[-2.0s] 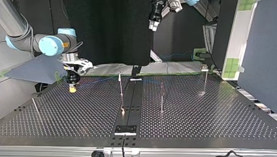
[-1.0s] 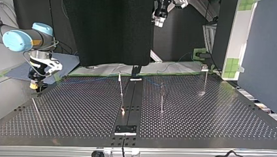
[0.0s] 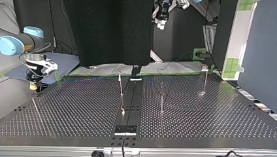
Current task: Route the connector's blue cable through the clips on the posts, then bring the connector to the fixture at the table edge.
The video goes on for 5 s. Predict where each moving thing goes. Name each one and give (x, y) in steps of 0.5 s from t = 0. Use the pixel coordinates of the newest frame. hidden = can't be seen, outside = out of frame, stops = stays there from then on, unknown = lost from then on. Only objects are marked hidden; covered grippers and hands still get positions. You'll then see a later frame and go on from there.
small grey connector: (35, 85) (32, 87) (35, 88) (38, 90) (37, 90) (37, 90) (36, 92) stops
robot's right gripper: (36, 85) (33, 87) (36, 89) (39, 90) (37, 90) (38, 91) (38, 92) stops

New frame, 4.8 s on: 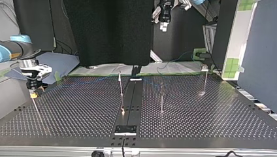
robot's right gripper: (37, 93) (37, 94) (35, 93) (35, 94) (35, 94) (35, 93) (34, 93) (32, 93) (28, 91) (21, 87) (24, 88)

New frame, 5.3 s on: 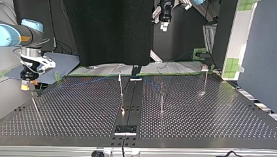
robot's left gripper: (163, 29) (161, 34) (161, 35) (162, 35) (162, 35) (163, 40) (167, 38) (169, 38) stops
robot's right gripper: (29, 85) (42, 77) (62, 71) (76, 69) (88, 68) (98, 61) (108, 53) (114, 46) stops

